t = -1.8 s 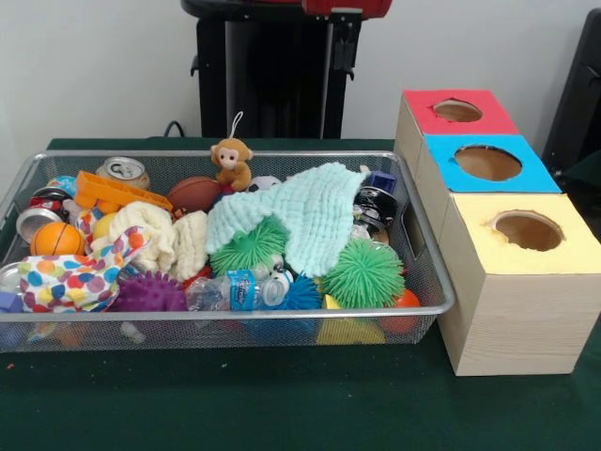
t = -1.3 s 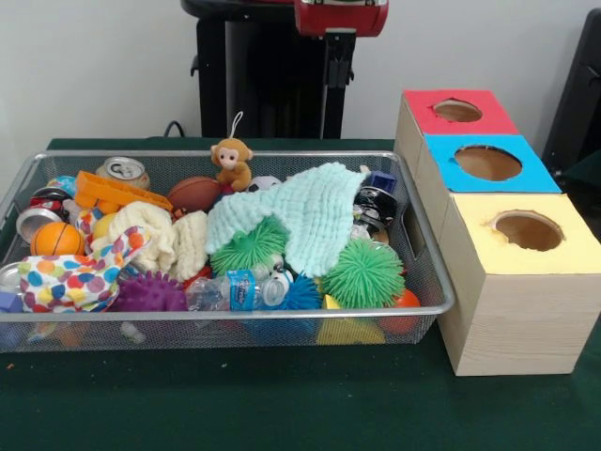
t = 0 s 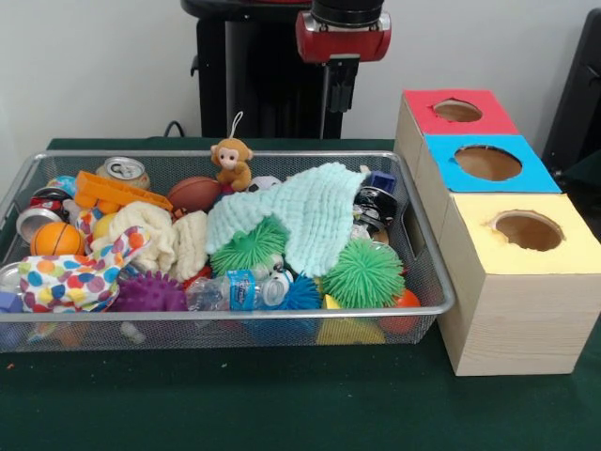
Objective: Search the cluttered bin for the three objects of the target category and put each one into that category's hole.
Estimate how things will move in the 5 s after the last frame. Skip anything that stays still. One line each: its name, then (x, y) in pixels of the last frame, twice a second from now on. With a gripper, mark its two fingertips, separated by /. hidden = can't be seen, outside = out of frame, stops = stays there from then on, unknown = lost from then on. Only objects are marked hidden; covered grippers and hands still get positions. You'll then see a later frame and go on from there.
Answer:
gripper: (336, 111)/(336, 111) (335, 113)/(335, 113) (329, 116)/(329, 116) (321, 117)/(321, 117) (320, 119)/(320, 119) (316, 121)/(316, 121) (301, 128)/(301, 128) (276, 151)/(276, 151) (215, 171)/(215, 171) (173, 181)/(173, 181) (183, 196)/(183, 196)

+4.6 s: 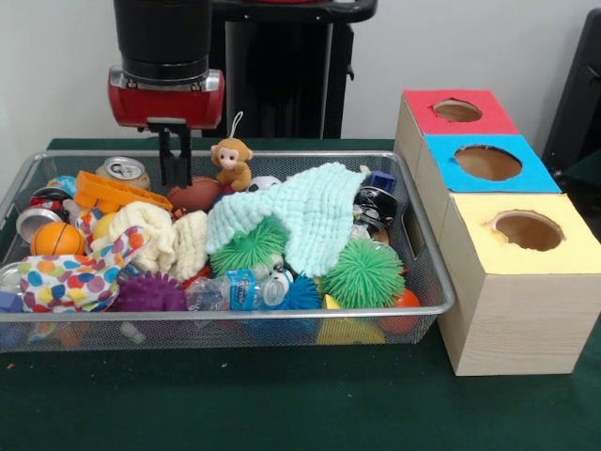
clear plastic water bottle with blue label: (235, 292) (235, 292) (235, 292) (235, 292) (235, 292) (235, 292) (235, 292) (236, 293) (233, 292) (222, 290) (214, 286)
gripper: (173, 189)/(173, 189) (191, 198)/(191, 198) (209, 198)/(209, 198) (235, 200)/(218, 201) (273, 201)/(235, 204) (280, 206)/(242, 211) (278, 233)/(240, 238) (290, 266)/(254, 272) (307, 303)/(272, 309) (286, 312)/(251, 317) (283, 306)/(247, 312)

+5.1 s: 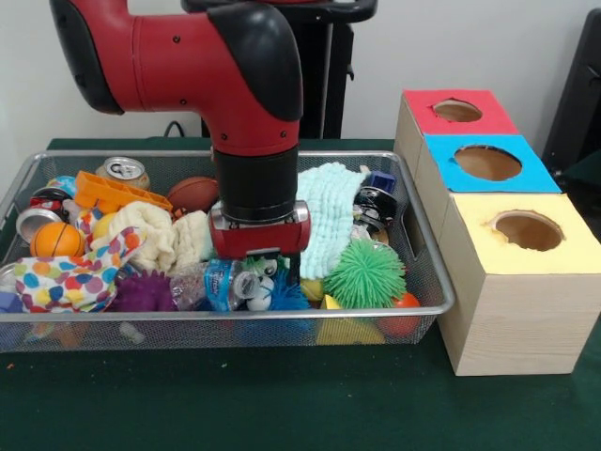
clear plastic water bottle with blue label: (214, 286) (217, 287) (230, 291) stops
gripper: (283, 307)/(247, 312) (299, 264)/(261, 268) (299, 243)/(257, 246) (282, 251)/(240, 253) (244, 251)/(208, 242) (206, 239)/(179, 223) (239, 259)/(213, 242) (269, 279)/(243, 263) (286, 284)/(261, 268) (295, 282)/(270, 267) (311, 253)/(284, 238)

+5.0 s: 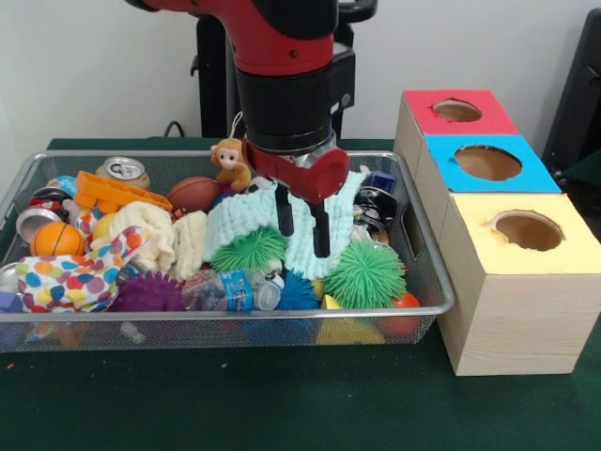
gripper: (311, 253)/(284, 238) (297, 232)/(268, 215) (210, 246)/(183, 228) (197, 263)/(171, 244) (243, 276)/(216, 258) (250, 274)/(223, 256) (238, 277)/(213, 258) (235, 288)/(211, 269) (229, 314)/(206, 294) (226, 323)/(203, 304) (227, 325)/(204, 306)

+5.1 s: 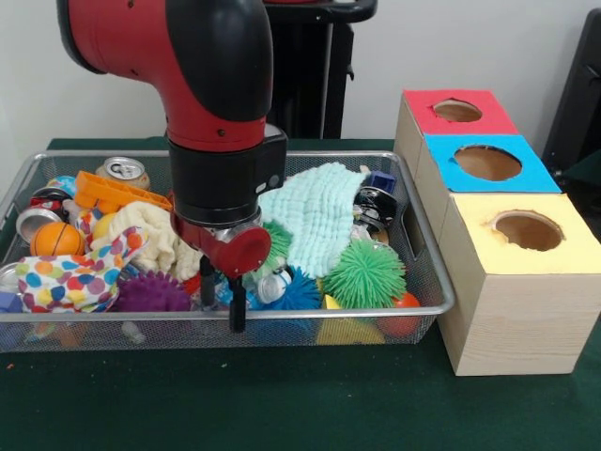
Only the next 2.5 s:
gripper: (227, 324)/(204, 305) (230, 313)/(207, 295) (232, 301)/(209, 283) (235, 289)/(211, 271) (236, 278)/(211, 261) (230, 284)/(207, 266)

